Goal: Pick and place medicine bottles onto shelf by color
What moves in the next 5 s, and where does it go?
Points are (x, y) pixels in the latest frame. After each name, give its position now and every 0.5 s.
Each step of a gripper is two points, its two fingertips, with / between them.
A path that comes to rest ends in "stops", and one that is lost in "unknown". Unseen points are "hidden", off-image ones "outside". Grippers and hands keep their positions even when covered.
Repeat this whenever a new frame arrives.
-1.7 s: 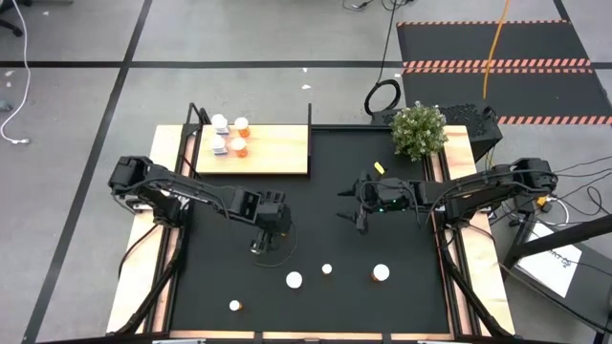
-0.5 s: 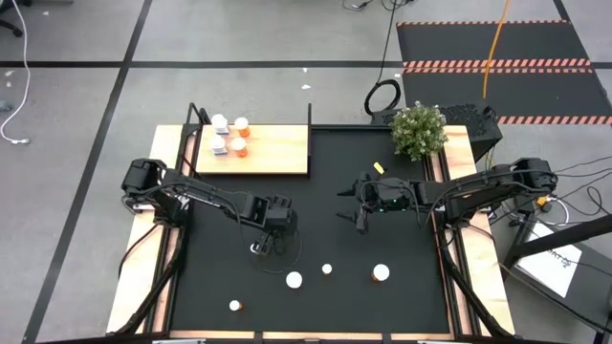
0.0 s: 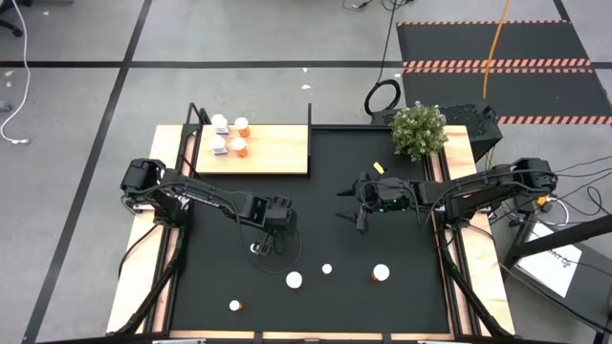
left gripper: (287, 219)/(285, 227) (289, 206)/(288, 214) (289, 183)/(288, 192) (284, 146)/(285, 155) (268, 114)/(271, 122) (263, 112)/(267, 119) (260, 116)/(265, 123) (258, 121)/(264, 127) (257, 124)/(263, 133) (257, 120)/(266, 131) (257, 116)/(268, 130)

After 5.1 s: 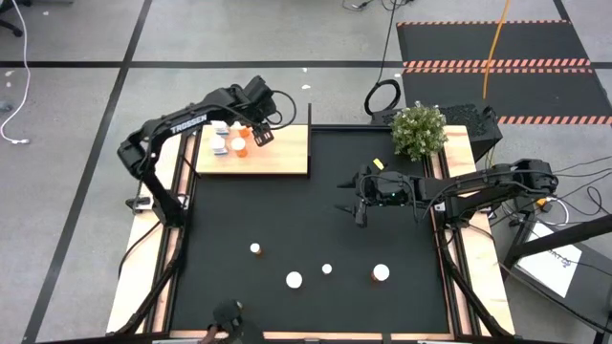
left gripper: (257, 116)/(269, 130) (268, 135)/(273, 154) (271, 178)/(269, 198) (271, 209)/(267, 229) (267, 226)/(265, 242) (271, 235)/(269, 251) (276, 236)/(276, 251) stops
right gripper: (337, 186)/(335, 205) (337, 186)/(335, 205) (334, 198)/(332, 218) (341, 223)/(342, 239) (336, 250)/(340, 267) (324, 262)/(328, 279) (321, 261)/(324, 278) (321, 262)/(324, 278) stops

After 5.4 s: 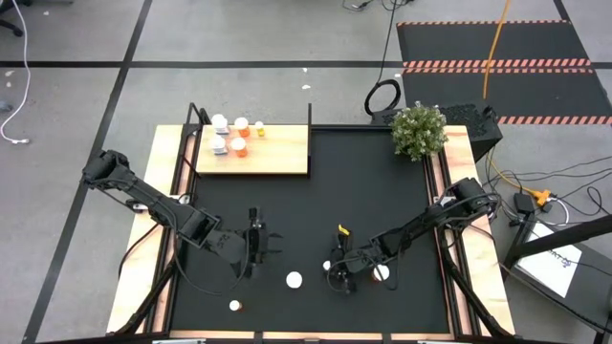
small yellow bottle with white cap: (327, 268) (327, 256) (327, 252) (326, 247) stops
left gripper: (283, 236)/(282, 251) (296, 239)/(295, 256) (308, 238)/(306, 256) (319, 236)/(317, 255) (324, 237)/(322, 255) (326, 238)/(324, 255) (327, 238)/(325, 255) (328, 241)/(326, 254) stops
right gripper: (324, 264)/(326, 273) (323, 253)/(325, 263) (323, 249)/(325, 258) (322, 245)/(324, 254) (322, 244)/(324, 252) (322, 244)/(324, 252) (322, 244)/(324, 252) (322, 244)/(324, 252) (322, 243)/(324, 253) (320, 240)/(321, 256) (319, 239)/(321, 257)

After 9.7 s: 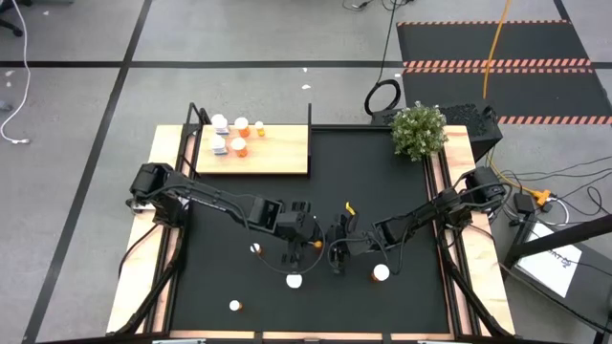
small yellow bottle with white cap: (315, 243) (296, 219) (274, 186) (260, 147) (261, 132) hidden hidden hidden hidden hidden hidden
left gripper: (316, 239)/(314, 247) (296, 216)/(295, 224) (274, 182)/(274, 190) (258, 142)/(261, 151) (256, 131)/(261, 139) (255, 139)/(260, 146) (255, 141)/(260, 149) (255, 143)/(259, 151) (252, 141)/(261, 154) (254, 136)/(263, 152) (253, 135)/(259, 154)

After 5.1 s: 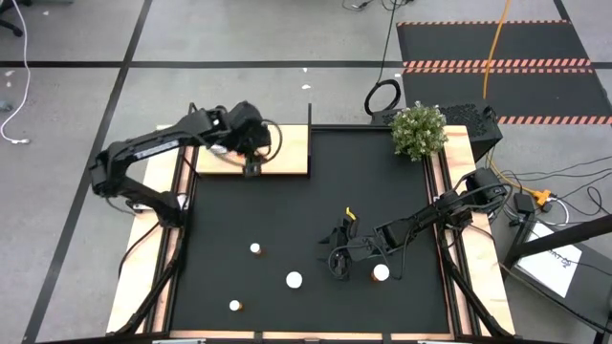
left gripper: (252, 136)/(257, 156) (249, 178)/(245, 198) (264, 203)/(261, 221) (266, 213)/(263, 230) (264, 224)/(261, 241) (275, 233)/(271, 251) (286, 245)/(280, 263) (293, 264)/(284, 285) (287, 274)/(276, 296) (291, 271)/(283, 295) (298, 265)/(294, 290)
right gripper: (318, 242)/(318, 259) (318, 243)/(318, 260) (314, 252)/(317, 270) (312, 251)/(314, 270) (311, 247)/(312, 267) (310, 243)/(311, 262) (308, 240)/(309, 260) (310, 251)/(313, 269) stops

